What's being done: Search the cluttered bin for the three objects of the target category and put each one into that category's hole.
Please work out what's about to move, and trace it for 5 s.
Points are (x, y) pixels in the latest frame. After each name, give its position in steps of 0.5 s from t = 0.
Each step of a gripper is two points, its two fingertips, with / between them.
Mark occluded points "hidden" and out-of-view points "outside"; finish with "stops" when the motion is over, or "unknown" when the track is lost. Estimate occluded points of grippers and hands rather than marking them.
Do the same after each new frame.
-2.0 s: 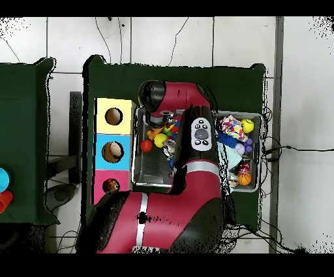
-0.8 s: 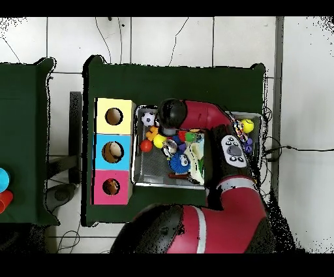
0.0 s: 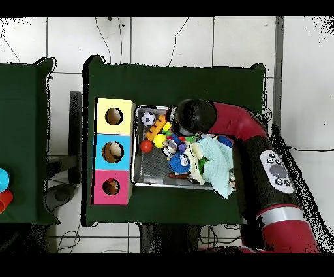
robot gripper: (177, 120)/(177, 135) (180, 122)/(180, 136) (199, 125)/(199, 140) (231, 132)/(231, 147) (220, 133)/(220, 147) (209, 132)/(209, 147) (200, 132)/(200, 146) (196, 134)/(196, 143) (195, 136)/(195, 140) (196, 134)/(196, 139) (200, 129)/(200, 141)

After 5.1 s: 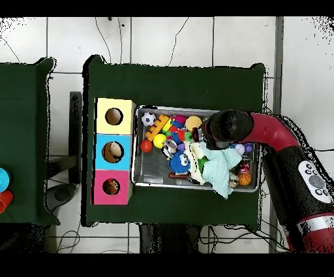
robot gripper: (201, 129)/(201, 141) (204, 127)/(204, 142) (204, 128)/(204, 143) (208, 134)/(208, 149) (216, 142)/(216, 157) (218, 144)/(218, 159) (213, 145)/(213, 159) (209, 144)/(209, 159) (212, 143)/(212, 158) (223, 140)/(223, 155) (223, 140)/(223, 155)

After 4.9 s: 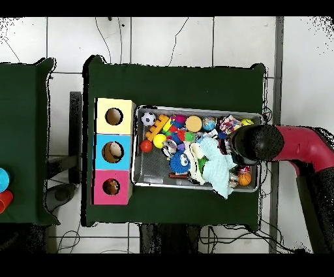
light blue cloth: (218, 165) (218, 165) (218, 165) (217, 165) (214, 167) (213, 167) (213, 166) (213, 165) (213, 163) (211, 158) (201, 151)
robot gripper: (224, 140)/(224, 155) (220, 140)/(220, 154) (220, 141)/(220, 154) (217, 148)/(217, 153) (207, 151)/(207, 154) (202, 148)/(202, 151) (202, 146)/(202, 149) (203, 144)/(203, 147) (204, 139)/(204, 142) (202, 134)/(202, 137) (185, 132)/(185, 135)

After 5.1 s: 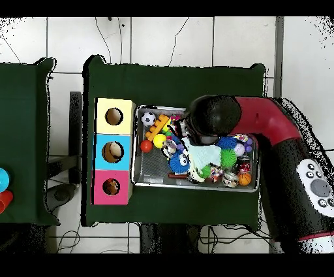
light blue cloth: (200, 150) (179, 143) (162, 143) (159, 143) (161, 142) (162, 142) (162, 142) (162, 142) (161, 142) (160, 142) (156, 143)
robot gripper: (183, 132)/(183, 135) (153, 133)/(153, 136) (137, 139)/(137, 142) (139, 140)/(139, 144) (145, 140)/(145, 143) (148, 140)/(148, 143) (149, 140)/(149, 143) (148, 141)/(148, 144) (147, 141)/(147, 144) (146, 141)/(146, 144) (140, 143)/(140, 146)

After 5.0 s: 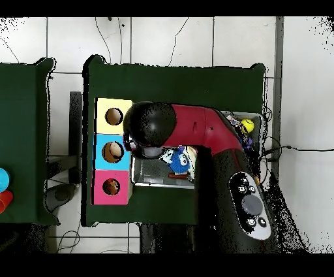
light blue cloth: (156, 143) (145, 143) (129, 151) (117, 154) (113, 155) (108, 152) (97, 142) (90, 126) (91, 115) (94, 121) (106, 127)
shiny silver ball: (167, 154) (162, 158) hidden hidden hidden hidden hidden hidden hidden hidden hidden
robot gripper: (140, 143)/(140, 146) (127, 146)/(127, 149) (109, 150)/(109, 153) (97, 154)/(97, 157) (94, 155)/(94, 158) (89, 151)/(89, 155) (81, 138)/(81, 141) (73, 115)/(73, 118) (75, 104)/(75, 108) (76, 112)/(76, 115) (88, 116)/(88, 119)

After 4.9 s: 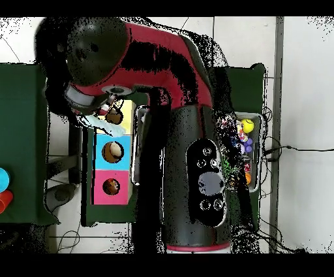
light blue cloth: (102, 126) (125, 131) (144, 126) (164, 118) (168, 120) (166, 121) (163, 121) (160, 121) (160, 121) (160, 121) hidden
robot gripper: (83, 115)/(83, 118) (105, 121)/(105, 124) (130, 116)/(130, 119) (153, 111)/(153, 114) (161, 112)/(161, 116) (157, 112)/(157, 116) (153, 112)/(153, 115) (151, 111)/(151, 115) (151, 110)/(151, 117) (152, 106)/(152, 120) (154, 115)/(154, 131)

